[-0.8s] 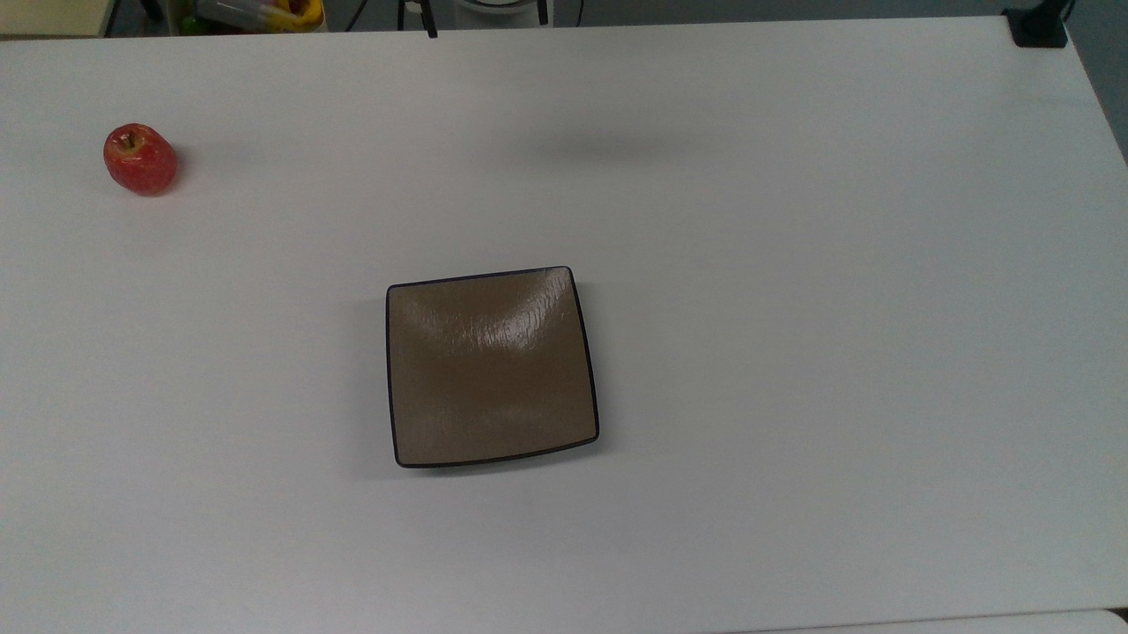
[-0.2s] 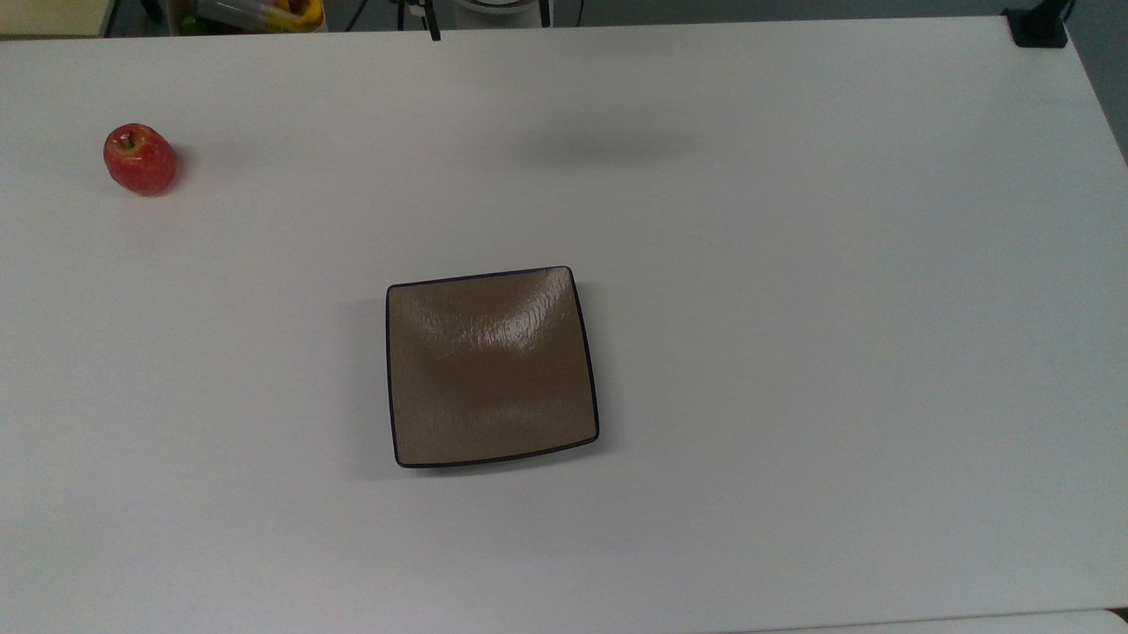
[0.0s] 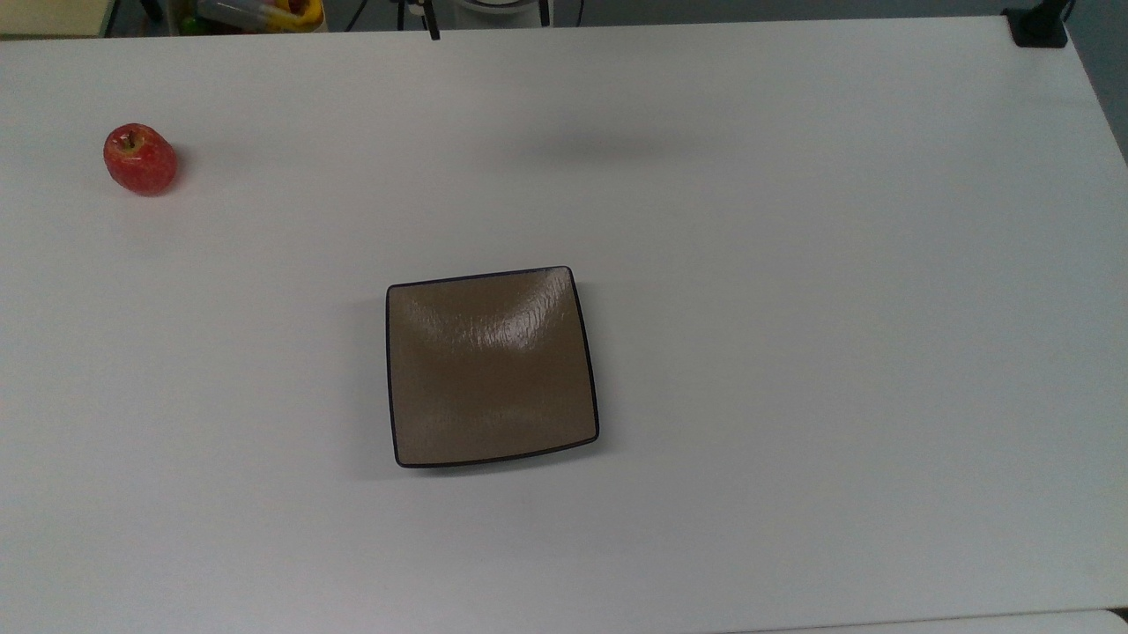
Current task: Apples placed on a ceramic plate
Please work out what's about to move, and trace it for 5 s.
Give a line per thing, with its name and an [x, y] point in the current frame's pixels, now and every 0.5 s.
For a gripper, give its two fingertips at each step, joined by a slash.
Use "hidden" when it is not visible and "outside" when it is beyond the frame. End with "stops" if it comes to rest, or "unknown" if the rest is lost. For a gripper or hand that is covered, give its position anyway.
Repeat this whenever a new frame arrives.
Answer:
robot gripper: [435, 37]/[545, 23] [405, 26]/[513, 9] [362, 13]/[468, 1] outside outside [97, 127]/[185, 100] [101, 151]/[186, 127] [103, 173]/[187, 152] [104, 174]/[184, 155] [106, 171]/[178, 153] [105, 165]/[175, 149]

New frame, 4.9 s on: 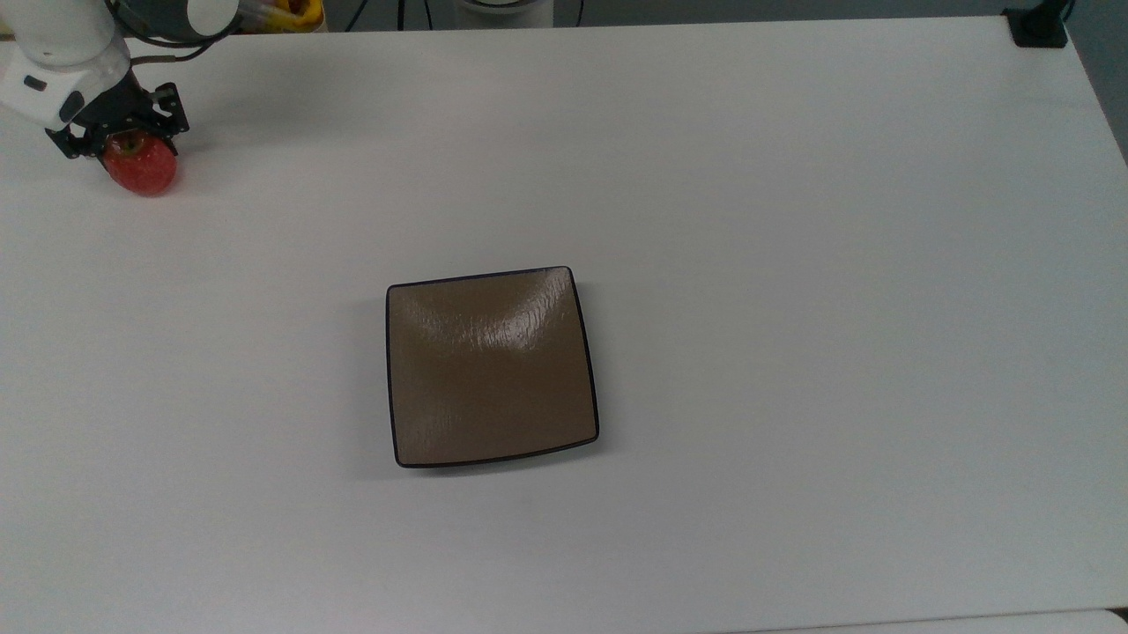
red apple: [139, 160] [123, 121] [164, 79] [286, 115] [414, 242] [473, 343] [491, 367] [494, 374] stops
robot gripper: [107, 171]/[176, 155] [87, 130]/[164, 114] [123, 89]/[211, 72] [245, 126]/[335, 109] [374, 254]/[457, 236] [436, 355]/[510, 335] [448, 375]/[526, 353] [440, 375]/[528, 351] [422, 313]/[519, 287] outside outside

